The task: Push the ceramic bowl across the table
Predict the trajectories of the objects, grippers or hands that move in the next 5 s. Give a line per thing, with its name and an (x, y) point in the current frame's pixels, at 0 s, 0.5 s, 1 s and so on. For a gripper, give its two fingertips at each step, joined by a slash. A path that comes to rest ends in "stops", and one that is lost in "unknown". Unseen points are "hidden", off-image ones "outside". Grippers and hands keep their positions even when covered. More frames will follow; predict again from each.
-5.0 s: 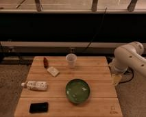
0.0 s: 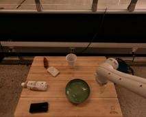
green ceramic bowl: (78, 91) (77, 92) (76, 92) (76, 93) (75, 93) (74, 94) (73, 94) (71, 94) (70, 94) (67, 95) (63, 95)
robot's right gripper: (100, 93)/(94, 78) (98, 94)/(92, 79) (97, 95)/(90, 80) (96, 96)/(89, 82) (93, 97)/(86, 82) (89, 95)/(84, 85) (87, 94)/(83, 86) (85, 90)/(85, 89) (85, 93)/(81, 86) (86, 97)/(77, 84) (80, 98)/(71, 85)

